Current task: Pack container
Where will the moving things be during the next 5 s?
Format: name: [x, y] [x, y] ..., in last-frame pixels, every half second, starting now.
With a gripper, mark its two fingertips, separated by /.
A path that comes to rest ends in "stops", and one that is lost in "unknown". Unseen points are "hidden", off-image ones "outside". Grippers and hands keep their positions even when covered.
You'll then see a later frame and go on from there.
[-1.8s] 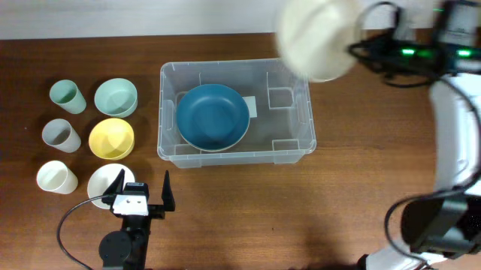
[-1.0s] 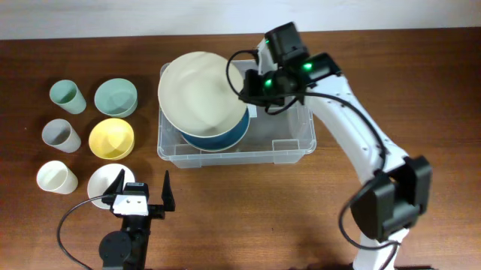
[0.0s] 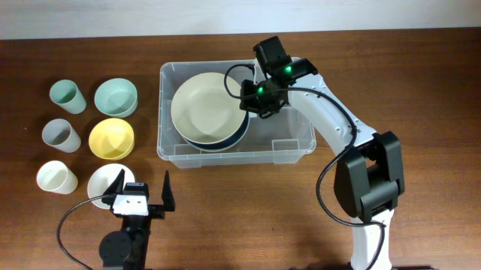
robot's left gripper: [124, 170]/[166, 171] [124, 170]/[166, 171] [124, 170]/[166, 171] [124, 170]/[166, 171] [124, 170]/[166, 171] [124, 170]/[166, 171] [124, 170]/[166, 171] [120, 165]/[163, 167] [92, 138]/[147, 142] [73, 71]/[129, 80] [84, 76]/[130, 79]
robot's right gripper: [241, 107]/[243, 107] [237, 106]/[247, 108] [235, 106]/[249, 109] [248, 65]/[284, 68] [420, 48]/[456, 75] [442, 87]/[472, 117] [439, 90]/[469, 120] stops

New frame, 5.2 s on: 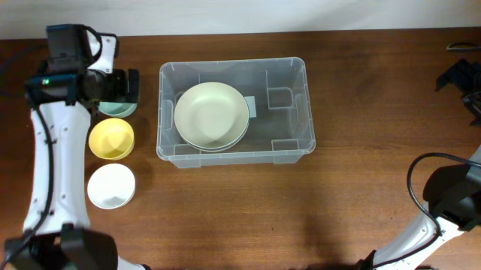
small yellow bowl: [111, 139] [111, 139] [111, 139] [111, 139] [111, 139] [111, 139] [107, 140] [107, 142] [115, 126] [93, 99] [200, 35]
robot's left gripper: [95, 84]/[138, 87] [106, 112]/[145, 112] [106, 126]/[144, 124] [108, 139]/[144, 134] [111, 141]/[146, 136] [120, 143]/[140, 139] [129, 141]/[131, 141] [129, 142]/[129, 142] [136, 124]/[136, 124] [116, 92]/[116, 92] [236, 53]/[236, 53]

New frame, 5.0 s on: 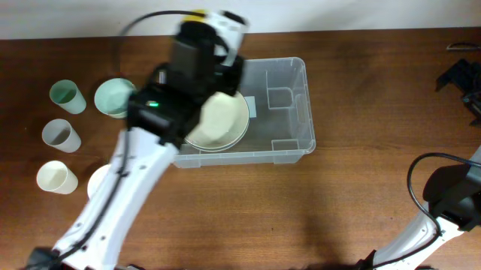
small yellow bowl: [200, 35] [230, 57] [260, 80] [264, 86] [269, 97] stops
robot's left gripper: [236, 53]/[236, 53] [276, 79]/[276, 79] [279, 94]/[279, 94] [280, 102]/[280, 102] [278, 101]/[281, 103] [277, 94]/[284, 100] [194, 33]/[224, 44] [110, 67]/[140, 66] [125, 98]/[150, 96] [124, 98]/[147, 97] [135, 102]/[141, 102]

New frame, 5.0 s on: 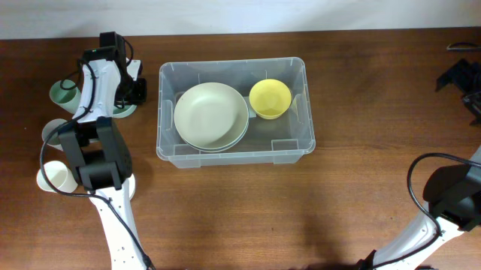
small mint green bowl: [116, 97] [105, 69] [98, 52] hidden hidden [265, 88] [268, 94] stops
robot's left gripper: [135, 102]/[141, 102] [135, 93]/[135, 93] [144, 35]/[144, 35] [267, 62]/[267, 62] [277, 93]/[277, 93] [282, 99]/[282, 99] [275, 98]/[288, 107] [254, 74]/[283, 93] [134, 41]/[180, 40] [96, 131]/[138, 119] [99, 182]/[137, 161]

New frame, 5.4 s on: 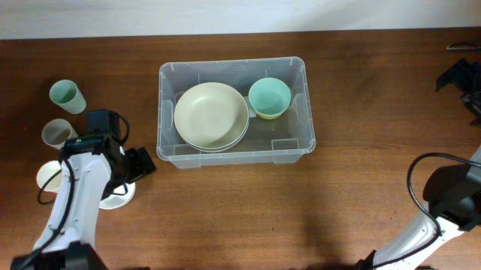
small white bowl: [111, 186] [111, 186] [111, 186] [111, 186] [111, 186] [113, 192] [98, 154] [122, 104] [203, 36] [243, 65] [263, 85]
robot's left gripper: [113, 190]/[148, 170] [119, 195]/[152, 177] [120, 193]/[151, 177] [123, 191]/[148, 179] [129, 186]/[142, 180] [135, 183]/[135, 183] [130, 162]/[130, 162] [104, 89]/[104, 89] [228, 53]/[228, 53] [268, 86]/[268, 86] [275, 96]/[275, 96]

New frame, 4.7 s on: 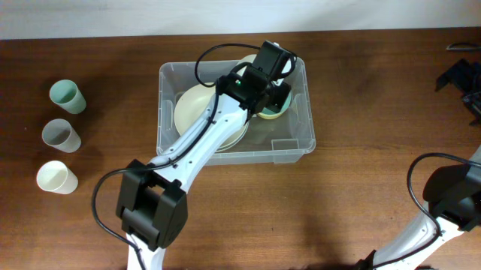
small white bowl: [257, 75] [265, 89] hidden hidden [270, 95] stops
robot's left gripper: [273, 88]/[273, 88] [277, 96]/[277, 96] [280, 97]/[280, 97] [277, 95]/[283, 99] [247, 69]/[278, 89] [77, 77]/[123, 67] [54, 127]/[92, 106] [50, 130]/[86, 111] [57, 138]/[91, 123] [66, 140]/[98, 127] [82, 133]/[83, 133]

